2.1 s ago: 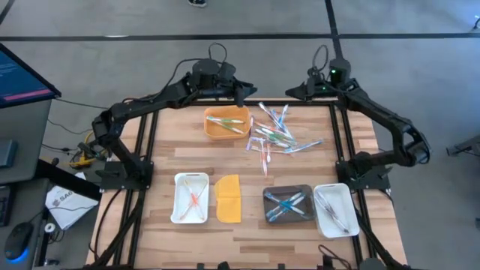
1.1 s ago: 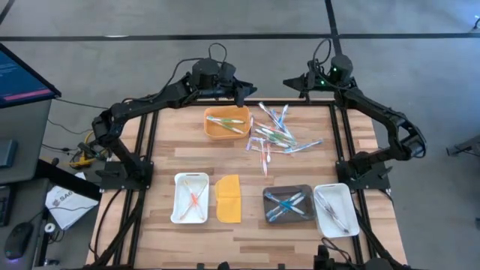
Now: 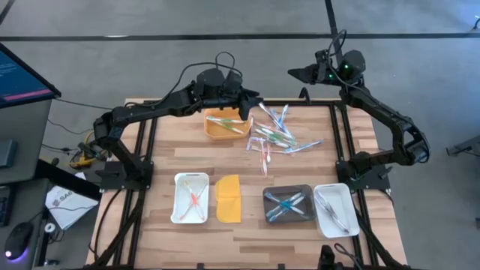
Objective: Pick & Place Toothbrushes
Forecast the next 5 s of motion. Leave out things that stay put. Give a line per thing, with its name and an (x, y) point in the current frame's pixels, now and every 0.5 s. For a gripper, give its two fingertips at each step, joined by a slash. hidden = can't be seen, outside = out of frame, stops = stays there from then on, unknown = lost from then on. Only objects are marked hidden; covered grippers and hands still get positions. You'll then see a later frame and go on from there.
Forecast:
robot's left gripper: (259, 95)/(263, 100) (259, 95)/(263, 99) (259, 97)/(262, 101) (259, 97)/(263, 102) (259, 104)/(261, 109) (247, 116)/(249, 122) (245, 114)/(248, 120) (246, 114)/(248, 120) (246, 115)/(248, 120) (246, 115)/(249, 121) (249, 121)/(251, 127)
robot's right gripper: (289, 70)/(287, 71) (286, 79)/(286, 81) (283, 84)/(284, 85) (283, 84)/(283, 85) (282, 85)/(283, 86) (283, 96)/(284, 97) (285, 113)/(287, 113) (284, 137)/(284, 135) (282, 141)/(283, 137) (277, 150)/(280, 147) (259, 162)/(262, 159)

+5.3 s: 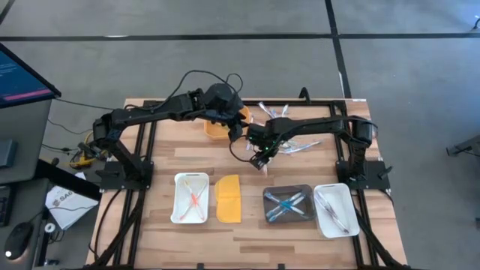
robot's left gripper: (247, 120)/(249, 127) (247, 121)/(250, 127) (239, 114)/(243, 120) stops

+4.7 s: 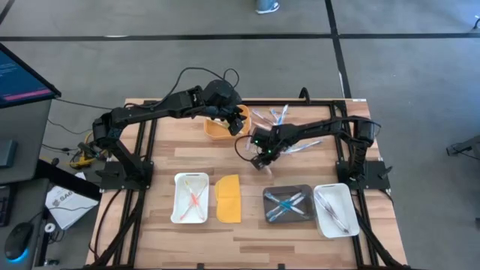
pink wrapped toothbrush: (261, 158) (261, 152) (260, 139) (259, 119) (257, 103) (258, 94) (259, 93) (259, 93) (259, 93) (259, 95) (252, 97)
robot's left gripper: (243, 112)/(246, 118) (243, 112)/(246, 117) (249, 105)/(253, 110) (248, 86)/(252, 91) (246, 80)/(248, 83) (251, 87)/(251, 91) (258, 89)/(258, 92) (262, 88)/(262, 91) (263, 87)/(264, 90) (264, 89)/(264, 89) (258, 86)/(258, 86)
robot's right gripper: (263, 163)/(265, 162) (264, 160)/(265, 160) (262, 141)/(262, 141) (260, 125)/(260, 125) (255, 109)/(255, 109) (256, 99)/(256, 99) (256, 97)/(256, 97) (257, 98)/(257, 98) (257, 97)/(257, 97) (257, 97)/(257, 97) (260, 96)/(261, 95)

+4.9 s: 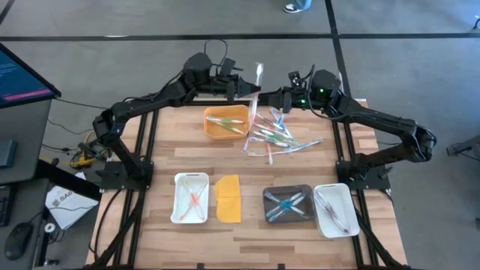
pink wrapped toothbrush: (255, 94) (242, 108) (226, 144) (210, 164) (194, 184) (191, 190) (191, 194) (192, 197) stops
robot's left gripper: (260, 88)/(260, 88) (249, 103)/(249, 103) (232, 139)/(232, 139) (213, 169)/(213, 169) (195, 173)/(196, 173) (196, 183)/(197, 183) (195, 195)/(195, 195) (196, 197)/(199, 199) (195, 191)/(201, 195) (202, 157)/(207, 160) (214, 140)/(216, 144)
robot's right gripper: (258, 97)/(259, 95) (273, 99)/(274, 97) (292, 127)/(293, 122) (306, 151)/(306, 142) (309, 163)/(307, 152) (310, 165)/(309, 155) (310, 165)/(309, 155) (310, 165)/(309, 155) (306, 162)/(305, 152) (282, 145)/(287, 137) (278, 142)/(284, 134)

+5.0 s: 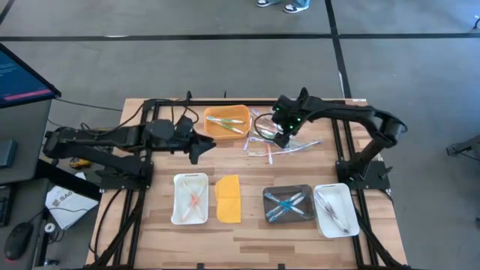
green wrapped toothbrush: (281, 137) (281, 137) (281, 137) (281, 137) (281, 137) (281, 137) (279, 138) (279, 139) (279, 142) (277, 134) (273, 127)
blue wrapped toothbrush: (304, 147) (304, 147) (304, 147) (304, 147) (304, 147) (304, 147) (304, 148) (305, 152) (307, 156) stops
robot's right gripper: (278, 142)/(284, 134) (276, 138)/(278, 134) (275, 137)/(276, 134) (275, 136)/(276, 134) (274, 137)/(275, 134) (272, 139)/(274, 135) (270, 141)/(272, 137) (273, 142)/(274, 139) (276, 144)/(276, 144) (275, 135)/(276, 134) (272, 132)/(273, 132)

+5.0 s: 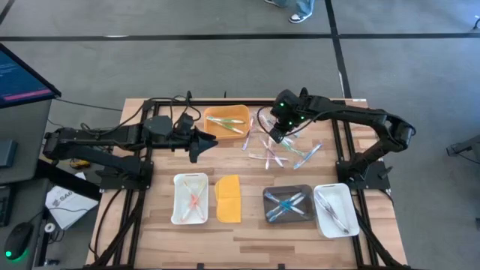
green wrapped toothbrush: (273, 127) (260, 113) (252, 103) (251, 101) (253, 100) (252, 97) (251, 93) (246, 92) (245, 97) (245, 103) (246, 109)
robot's left gripper: (216, 137)/(218, 141) (227, 132)/(229, 135) (240, 119)/(241, 121) (248, 111)/(248, 113) (256, 109)/(255, 110) (254, 102)/(254, 104) (254, 102)/(254, 104) (254, 103)/(254, 105) (254, 108)/(254, 109) (254, 113)/(254, 114) (252, 125)/(252, 125)
robot's right gripper: (272, 132)/(273, 132) (255, 113)/(255, 113) (249, 99)/(249, 99) (248, 100)/(248, 100) (248, 100)/(248, 99) (247, 97)/(247, 97) (247, 93)/(247, 92) (239, 93)/(239, 93) (240, 91)/(241, 90) (242, 94)/(242, 93) (244, 108)/(243, 107)

